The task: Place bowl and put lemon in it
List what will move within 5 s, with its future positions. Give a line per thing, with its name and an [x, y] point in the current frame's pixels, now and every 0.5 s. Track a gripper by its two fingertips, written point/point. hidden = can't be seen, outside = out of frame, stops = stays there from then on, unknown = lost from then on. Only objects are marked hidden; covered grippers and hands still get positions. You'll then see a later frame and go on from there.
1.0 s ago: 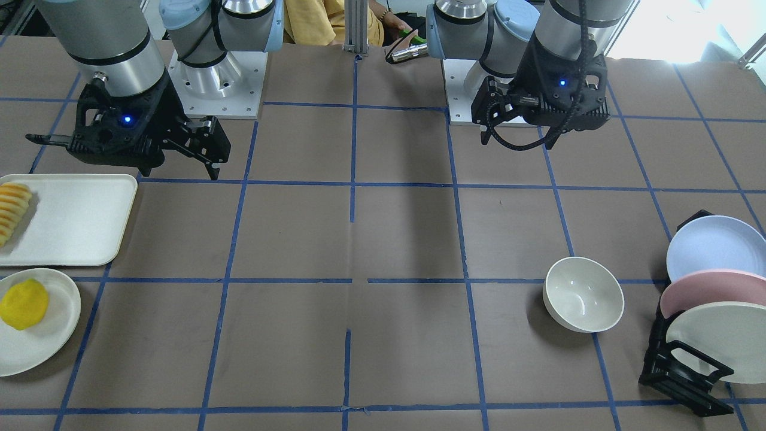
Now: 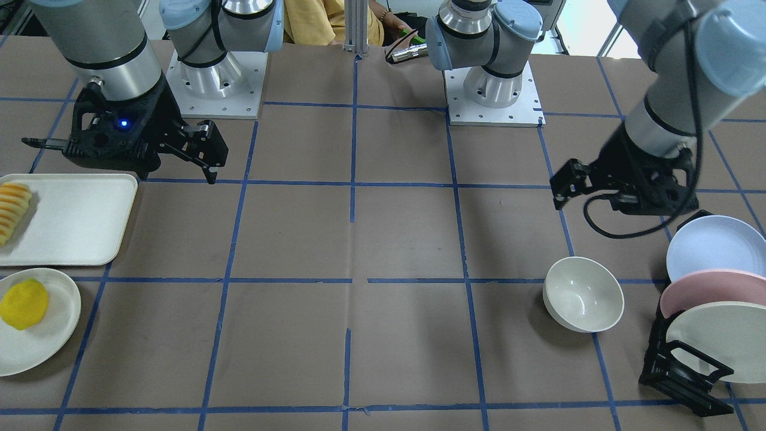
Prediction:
white bowl: [583, 295] [583, 295] [583, 295] [583, 294] [569, 291] [556, 288] [492, 280] [390, 268] [356, 266] stops
yellow lemon: [24, 304] [24, 304] [24, 304] [24, 304] [24, 304] [24, 304] [23, 303] [21, 301] [73, 287] [151, 268] [230, 248]
robot's left gripper: [607, 203]/[555, 202] [644, 260]/[600, 262] [640, 285]/[598, 286] [636, 297]/[597, 296] [618, 299]/[603, 298] [605, 294]/[605, 294] [514, 284]/[514, 284] [401, 270]/[401, 270] [393, 272]/[393, 272] [394, 275]/[389, 275] [463, 263]/[417, 261]
robot's right gripper: [212, 181]/[150, 177] [207, 189]/[145, 184] [154, 234]/[97, 225] [94, 273]/[35, 273] [56, 295]/outside [36, 306]/outside [38, 310]/outside [38, 312]/outside [26, 302]/outside [83, 275]/[47, 278] [234, 259]/[200, 257]

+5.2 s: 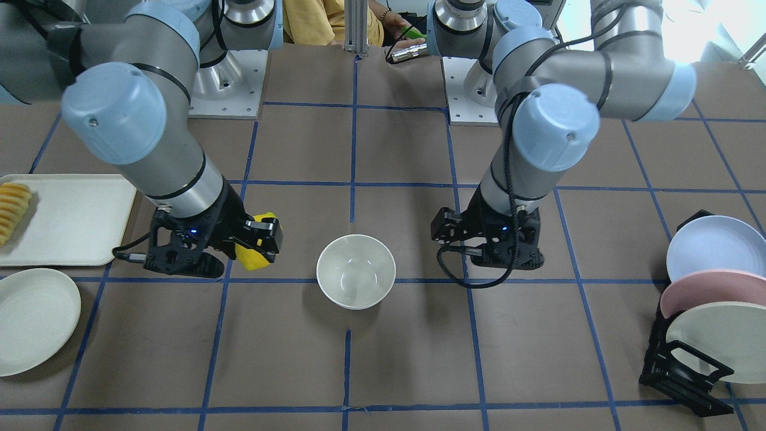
yellow lemon: [255, 242] [292, 253] [329, 265] [356, 274] stops
robot's left gripper: [495, 250]/[445, 246] [538, 191]/[481, 185] [541, 172]/[483, 166] [542, 167]/[484, 162] stops
robot's right gripper: [272, 256]/[239, 254] [361, 261]/[330, 260] [379, 270]/[350, 268] [369, 278]/[340, 276] [369, 281]/[341, 279] [369, 288]/[341, 285] [370, 288]/[338, 285] [370, 275]/[323, 271] [282, 253]/[228, 248] [195, 229]/[141, 221] [190, 200]/[133, 192]

